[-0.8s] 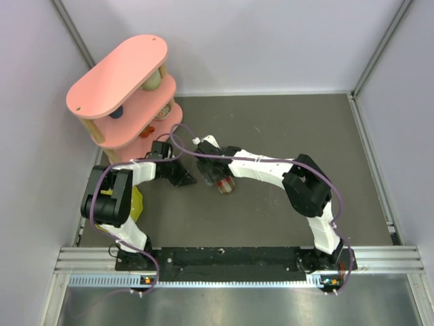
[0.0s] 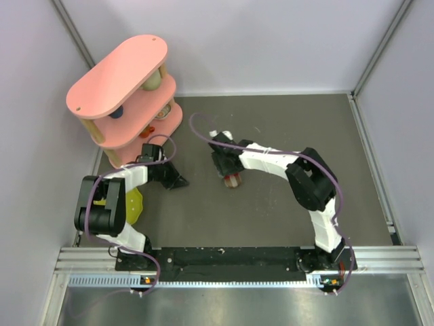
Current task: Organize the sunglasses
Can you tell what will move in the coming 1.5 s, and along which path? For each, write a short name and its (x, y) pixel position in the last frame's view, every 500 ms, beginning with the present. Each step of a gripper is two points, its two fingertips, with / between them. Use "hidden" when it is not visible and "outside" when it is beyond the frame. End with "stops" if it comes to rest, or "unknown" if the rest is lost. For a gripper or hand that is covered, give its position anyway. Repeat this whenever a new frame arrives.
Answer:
plaid glasses case: (229, 172) (257, 158) (260, 157) (260, 157)
robot's left gripper: (188, 183)/(188, 183) (185, 185)/(190, 180) (179, 169)/(192, 161) (163, 153)/(182, 152)
robot's right gripper: (225, 174)/(237, 170) (251, 160)/(271, 158) (256, 145)/(280, 144) (288, 155)/(313, 161)

